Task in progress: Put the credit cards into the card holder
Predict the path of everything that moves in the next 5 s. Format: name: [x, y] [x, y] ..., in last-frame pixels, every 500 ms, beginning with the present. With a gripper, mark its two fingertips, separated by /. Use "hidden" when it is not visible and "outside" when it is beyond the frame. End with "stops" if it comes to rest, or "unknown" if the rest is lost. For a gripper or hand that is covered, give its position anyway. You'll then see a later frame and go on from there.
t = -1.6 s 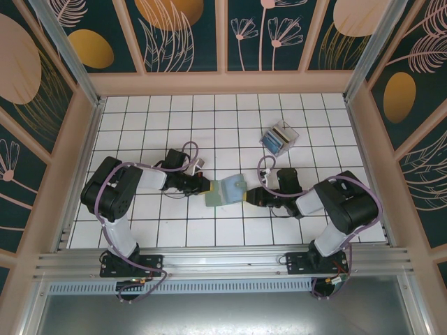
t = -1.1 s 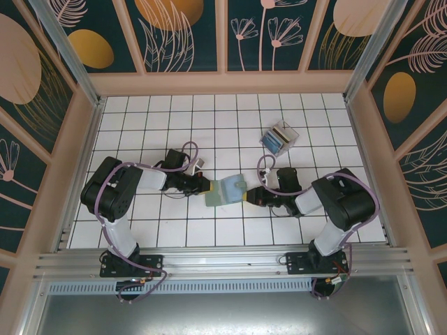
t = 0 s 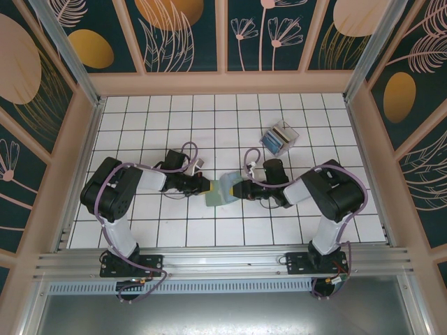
robot's left gripper: [212, 190]/[213, 189] [209, 181]/[217, 176] [215, 171]/[225, 166] [212, 175]/[223, 172] [212, 176]/[220, 174] [212, 176]/[219, 175] [212, 176]/[218, 175] [213, 176]/[218, 175] [212, 177]/[217, 177] [208, 184]/[212, 184] [204, 177]/[211, 178]
robot's right gripper: [230, 192]/[233, 193] [228, 192]/[231, 193] [226, 192]/[229, 192] [227, 192]/[229, 192] [225, 192]/[230, 191] [239, 190]/[247, 191] [232, 181]/[239, 180] [222, 183]/[228, 183] [221, 182]/[228, 181] [218, 181]/[223, 181] [219, 184]/[222, 184]

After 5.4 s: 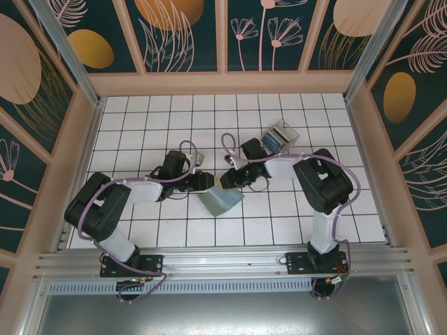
green card holder wallet: [221, 195] [221, 195] [222, 195] [223, 195] [222, 195] [223, 196] [225, 198] [228, 199] [232, 200] [233, 202] [236, 204]
robot's left gripper: [212, 182]/[216, 181] [210, 186]/[217, 185] [213, 190]/[218, 189] [217, 182]/[219, 182] [212, 187]/[216, 187] [213, 185]/[218, 184] [219, 190]/[221, 190] [223, 202]/[225, 202] [224, 217]/[227, 219] [216, 216]/[219, 217] [218, 212]/[221, 212]
robot's right gripper: [220, 186]/[223, 186] [221, 186]/[224, 186] [221, 186]/[224, 186] [221, 186]/[224, 186] [221, 186]/[224, 186] [221, 186]/[224, 186] [220, 186]/[223, 186] [219, 186]/[222, 186] [224, 184]/[228, 185] [242, 185]/[248, 185] [246, 196]/[253, 197]

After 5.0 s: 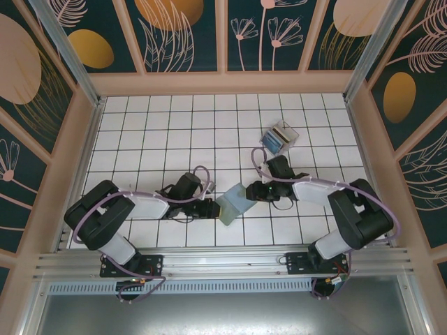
green card holder wallet: [236, 204] [228, 198] stops
clear plastic card box: [279, 138] [279, 138] [279, 138] [279, 138] [279, 138] [276, 139] [269, 141] [266, 141] stops
gold credit card: [281, 133] [281, 133] [281, 133] [281, 133] [281, 133] [278, 134] [273, 134] [267, 142] [259, 158] [251, 173] [243, 189]
gold card with black stripe: [280, 134] [280, 134] [280, 134] [280, 134] [280, 134] [276, 135] [269, 137] [266, 138] stops
robot's left gripper: [218, 212]/[221, 212] [209, 185]/[213, 185] [188, 168]/[203, 167] [161, 167]/[186, 164] [163, 177]/[188, 176] [167, 178]/[192, 177] [170, 180]/[194, 179] [172, 180]/[195, 180] [182, 183]/[204, 182] [191, 190]/[209, 189] [201, 193]/[208, 193]
robot's right gripper: [246, 196]/[253, 196] [256, 193]/[264, 194] [287, 144]/[300, 154] [283, 131]/[297, 134] [279, 133]/[292, 134] [270, 137]/[282, 137] [269, 135]/[275, 136] [270, 135]/[272, 135] [276, 137]/[276, 137] [277, 157]/[277, 157] [244, 202]/[244, 202]

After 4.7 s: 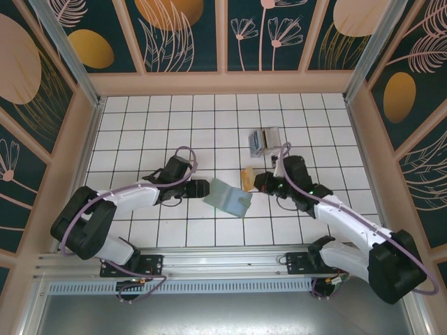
gold credit card: [248, 179] [239, 196] [235, 203] [237, 198] [232, 198] [230, 198] [230, 198] [230, 198] [229, 198] [229, 200] [227, 201]
robot's left gripper: [194, 189]/[208, 189] [205, 192]/[211, 192] [209, 195]/[211, 195] [211, 196]/[212, 196] stops
robot's right gripper: [254, 180]/[254, 181] [243, 204]/[243, 204] [242, 203]/[242, 203] [245, 199]/[245, 199] [237, 199]/[238, 200] [235, 200]/[235, 200] [235, 201]/[236, 201] [236, 201]/[236, 202] [236, 201]/[236, 201] [232, 200]/[235, 203] [233, 203]/[235, 205]

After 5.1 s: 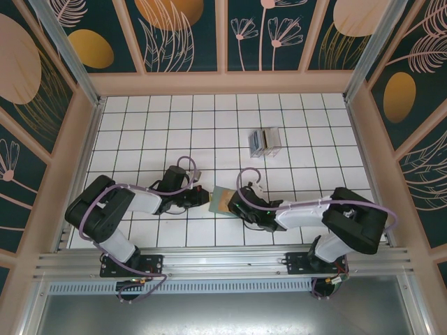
robot's right gripper: [232, 203]/[235, 205] [225, 201]/[229, 203] [240, 197]/[248, 201] [243, 204]/[250, 208] [240, 201]/[247, 204] [239, 198]/[247, 201] [237, 202]/[244, 206] [235, 200]/[242, 204] [242, 200]/[242, 200] [245, 199]/[245, 199] [221, 189]/[228, 192]

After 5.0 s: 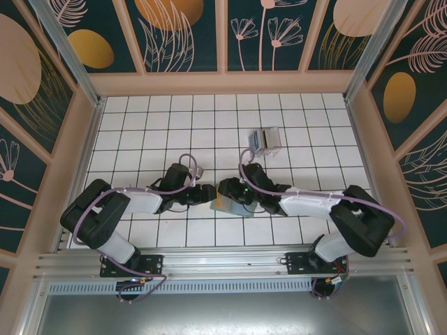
clear plastic card box: [265, 142] [265, 142] [265, 142] [265, 142] [260, 142] [254, 143] [250, 145] stops
gold card with black stripe: [265, 139] [265, 139] hidden hidden hidden [256, 140] [259, 143] [257, 172] [247, 202] [240, 204] [236, 202]
robot's left gripper: [210, 197]/[218, 194] [207, 189]/[216, 187] [189, 171]/[205, 170] [170, 177]/[193, 177] [170, 182]/[193, 183] [173, 181]/[196, 182] [174, 182]/[197, 182] [183, 185]/[204, 185] [192, 198]/[210, 198] [195, 199]/[212, 200] [196, 200]/[214, 199]
robot's right gripper: [219, 188]/[226, 191] [245, 161]/[260, 165] [259, 138]/[282, 143] [254, 137]/[275, 137] [252, 139]/[267, 139] [251, 138]/[261, 138] [258, 140]/[258, 140] [266, 159]/[266, 159] [247, 202]/[247, 202] [242, 205]/[242, 205] [239, 199]/[240, 199]

